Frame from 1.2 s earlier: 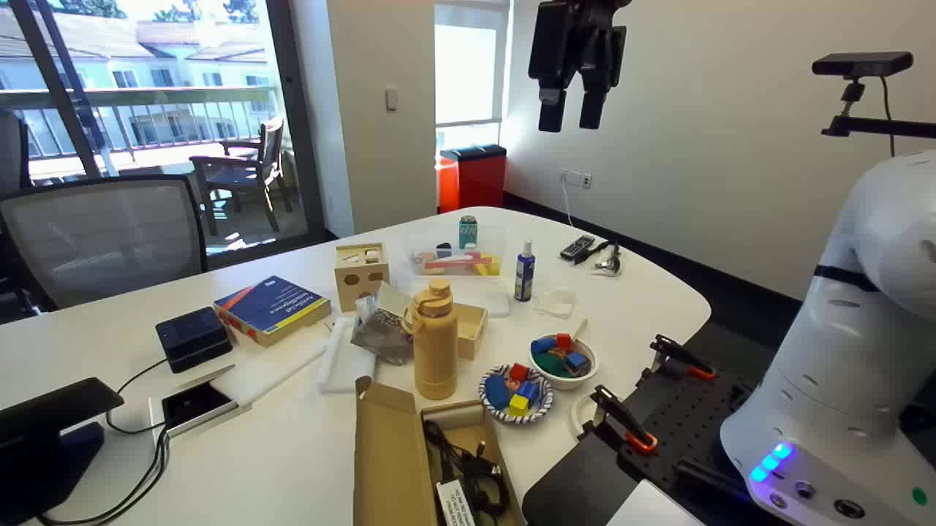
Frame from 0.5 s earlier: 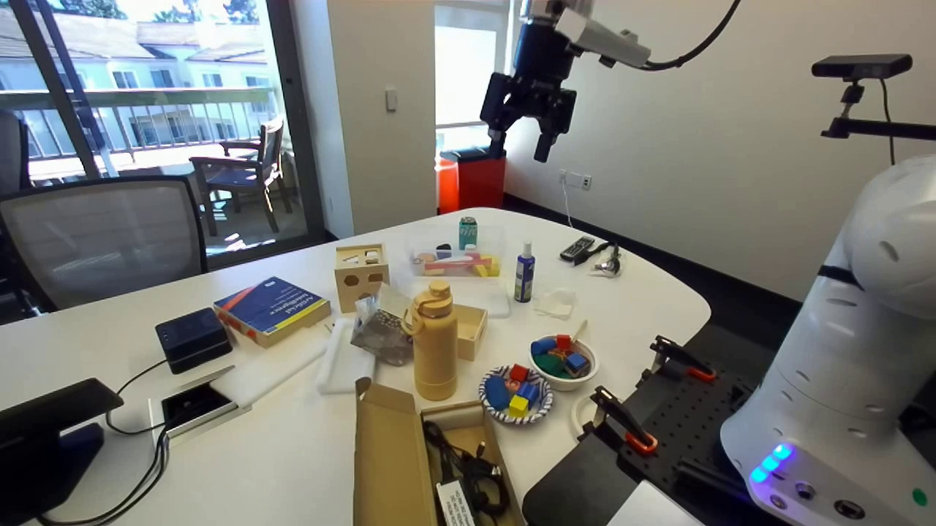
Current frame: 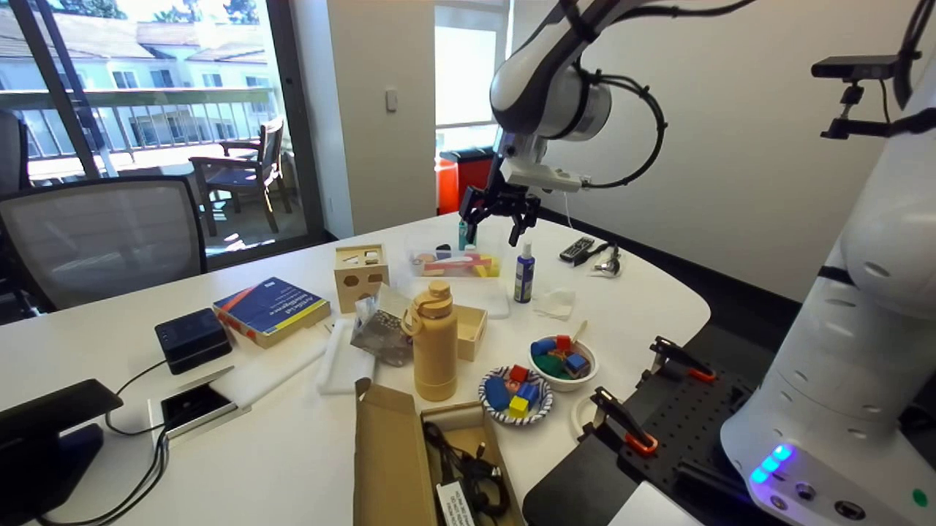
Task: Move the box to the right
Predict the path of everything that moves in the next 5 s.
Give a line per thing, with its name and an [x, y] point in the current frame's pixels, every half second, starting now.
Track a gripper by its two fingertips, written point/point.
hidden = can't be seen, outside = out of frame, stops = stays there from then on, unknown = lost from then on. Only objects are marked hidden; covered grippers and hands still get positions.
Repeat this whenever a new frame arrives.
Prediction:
open wooden box: [459, 330] [459, 330] [459, 330] [459, 330] [460, 332] [462, 316] [503, 302] [574, 298] [622, 281] [618, 292] [614, 304]
gripper: [510, 243]/[471, 241] [502, 293]/[466, 289] [494, 312]/[460, 308] [495, 325]/[464, 321] [490, 331]/[478, 330] [481, 323]/[479, 323] [521, 298]/[518, 297] [608, 310]/[605, 309] [658, 292]/[656, 290] [647, 299]/[645, 298] [639, 315]/[633, 311]

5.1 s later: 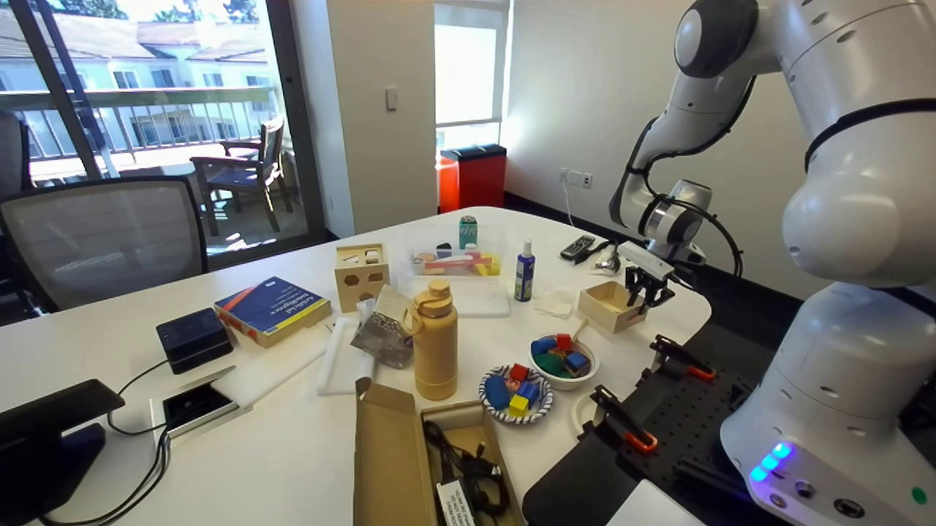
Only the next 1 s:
gripper: [643, 314]/[633, 307] [652, 295]/[627, 278] [642, 271]/[605, 258]

